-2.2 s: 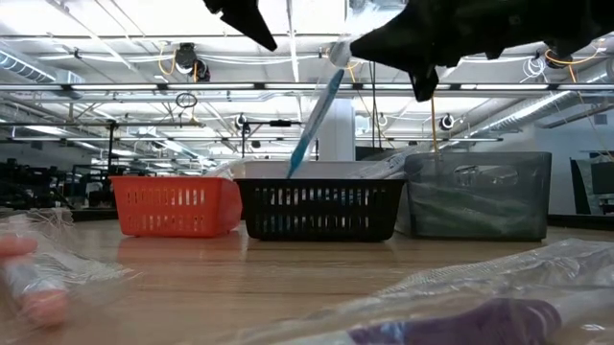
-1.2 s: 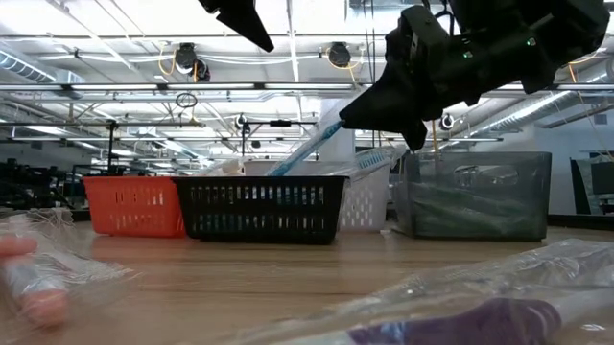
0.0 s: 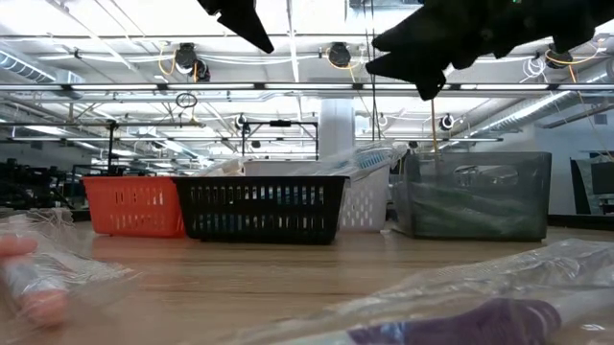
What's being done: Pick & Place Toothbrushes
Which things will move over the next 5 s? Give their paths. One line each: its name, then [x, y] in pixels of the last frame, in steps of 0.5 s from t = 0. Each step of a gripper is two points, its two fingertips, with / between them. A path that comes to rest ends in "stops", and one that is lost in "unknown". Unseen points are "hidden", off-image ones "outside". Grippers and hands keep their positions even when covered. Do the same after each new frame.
wrapped purple and white toothbrush: [470, 314] [470, 314] [470, 314] [388, 302] [357, 303] [366, 248] [368, 94] [343, 28] [324, 30] [318, 37] [312, 40]
robot's left gripper: [273, 52]/[273, 52] [261, 63]/[261, 63] [258, 57]/[258, 55] [250, 35]/[250, 32] [242, 21]/[241, 18] [243, 21]/[242, 18] [244, 19]/[243, 16] outside [274, 54]/[269, 25] [274, 49]/[274, 47] [270, 53]/[269, 51]
robot's right gripper: [370, 65]/[366, 84] [409, 106]/[395, 126] [533, 107]/[475, 140] outside/[604, 274] outside outside [523, 128]/[520, 129] [423, 42]/[422, 43] [395, 59]/[394, 60] [394, 60]/[391, 62] [395, 57]/[388, 63]

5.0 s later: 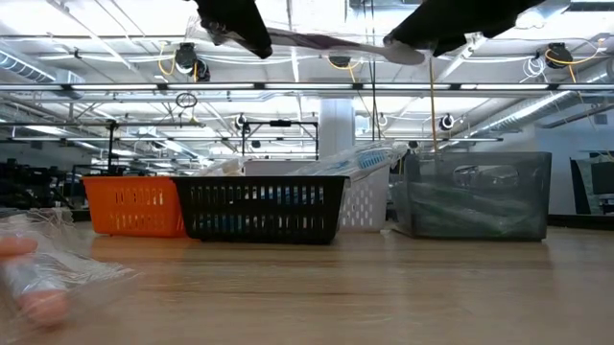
wrapped purple and white toothbrush: [312, 40] [317, 62] [321, 83] hidden hidden hidden hidden hidden hidden hidden hidden
robot's left gripper: [270, 53]/[269, 51] [263, 69]/[263, 68] [301, 86]/[302, 86] [314, 128]/[315, 127] [303, 146]/[307, 145] [302, 147]/[308, 144] [285, 111]/[286, 103] [79, 72]/[67, 54] outside outside outside
robot's right gripper: [395, 57]/[388, 63] [382, 28]/[378, 35] outside outside outside outside outside outside outside stops

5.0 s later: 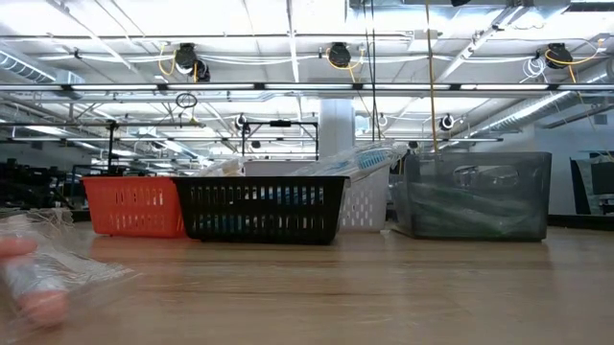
wrapped dark and white toothbrush: hidden hidden hidden hidden hidden [10, 171] [10, 5] [217, 13] [251, 11] [285, 8] [307, 14]

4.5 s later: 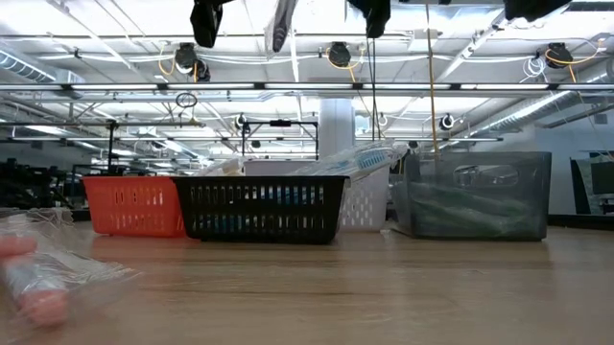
wrapped dark and white toothbrush: [285, 8] [307, 14] [319, 24] [316, 44] [300, 74] [288, 117] [293, 136] [311, 142] [343, 166] stops
robot's left gripper: outside outside [319, 5]/[319, 4] outside outside outside outside outside outside outside outside
robot's right gripper: outside outside outside [308, 12]/[309, 13] [300, 41]/[300, 42] [290, 96]/[291, 96] [283, 106]/[288, 112] [281, 82]/[293, 95] [312, 46]/[322, 60] outside/[330, 20] outside/[323, 31]

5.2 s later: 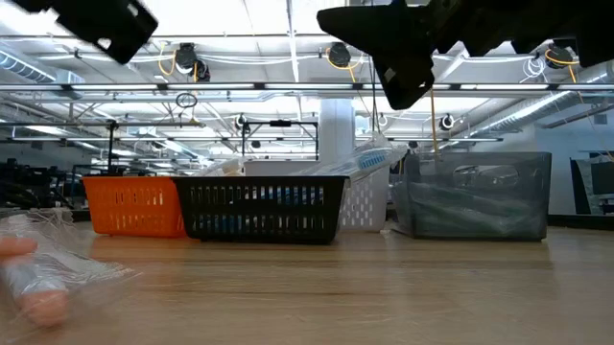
wrapped orange and white toothbrush: [31, 273] [31, 273] [31, 273] [35, 273] [77, 241] [205, 93] [221, 19] [170, 2] [217, 11] [283, 27] [305, 30]
robot's left gripper: [148, 28]/[131, 12] [54, 167]/[30, 162] [17, 216]/outside [39, 216]/outside [3, 259]/outside [124, 111]/[124, 111] [172, 38]/[172, 38] outside outside outside [235, 16]/outside
robot's right gripper: outside/[317, 51] outside/[315, 38] outside/[316, 39] outside/[316, 43] outside/[316, 45] outside/[318, 52] [338, 4]/[317, 63] outside outside outside [340, 14]/[340, 20]

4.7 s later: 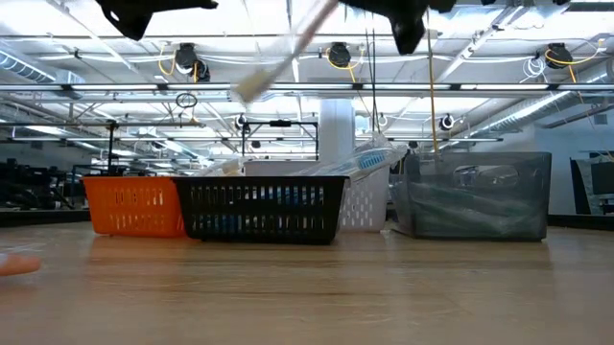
wrapped orange and white toothbrush: [309, 34] [302, 28] [298, 25] [298, 25] [299, 26] [304, 26] [307, 26] [292, 28] [240, 77] [197, 125] [185, 145]
robot's left gripper: outside [249, 33]/[249, 12] [264, 54]/[270, 40] [267, 60]/[277, 53] [294, 52]/[303, 39] [305, 32]/[305, 30] [304, 28]/[304, 28] [292, 33]/[292, 33] [232, 80]/[232, 80] [194, 127]/[194, 127] [186, 143]/[186, 143]
robot's right gripper: [330, 1]/[329, 8] [326, 30]/[326, 35] [298, 10]/[298, 15] [298, 7]/[299, 12] [299, 10]/[299, 14] [299, 11]/[299, 15] [298, 7]/[300, 19] [312, 24]/[312, 35] [317, 33]/[317, 44] [324, 48]/[324, 59] [329, 79]/[328, 90]

